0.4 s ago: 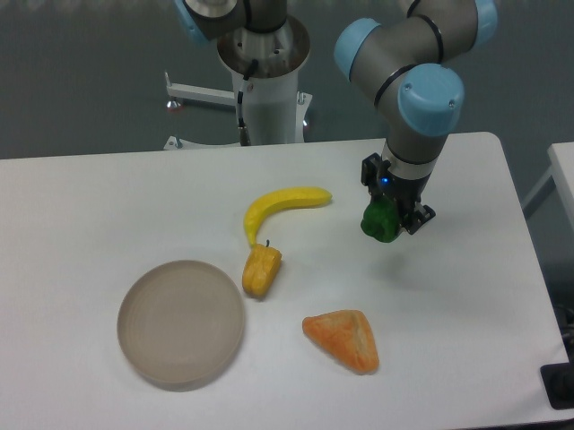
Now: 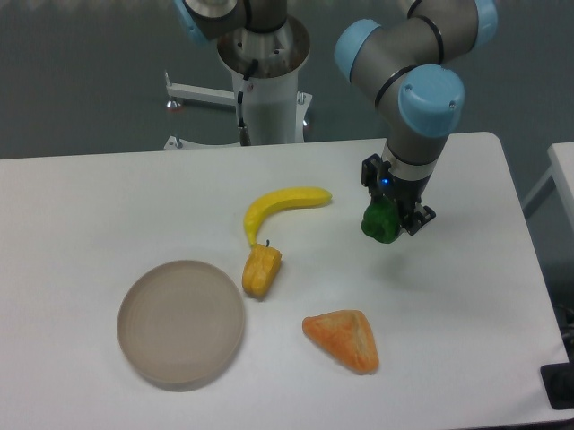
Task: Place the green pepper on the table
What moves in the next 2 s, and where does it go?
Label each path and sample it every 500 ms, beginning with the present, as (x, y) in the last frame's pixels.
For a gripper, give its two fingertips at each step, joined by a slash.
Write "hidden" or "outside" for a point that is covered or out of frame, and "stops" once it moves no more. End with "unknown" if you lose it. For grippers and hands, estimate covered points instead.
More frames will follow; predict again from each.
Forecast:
green pepper: (381, 221) (395, 246) (406, 279) (406, 290) (410, 301)
gripper: (387, 221)/(385, 219) (400, 242)/(398, 240) (415, 279)/(411, 276) (423, 297)/(399, 272) (420, 279)/(385, 245)

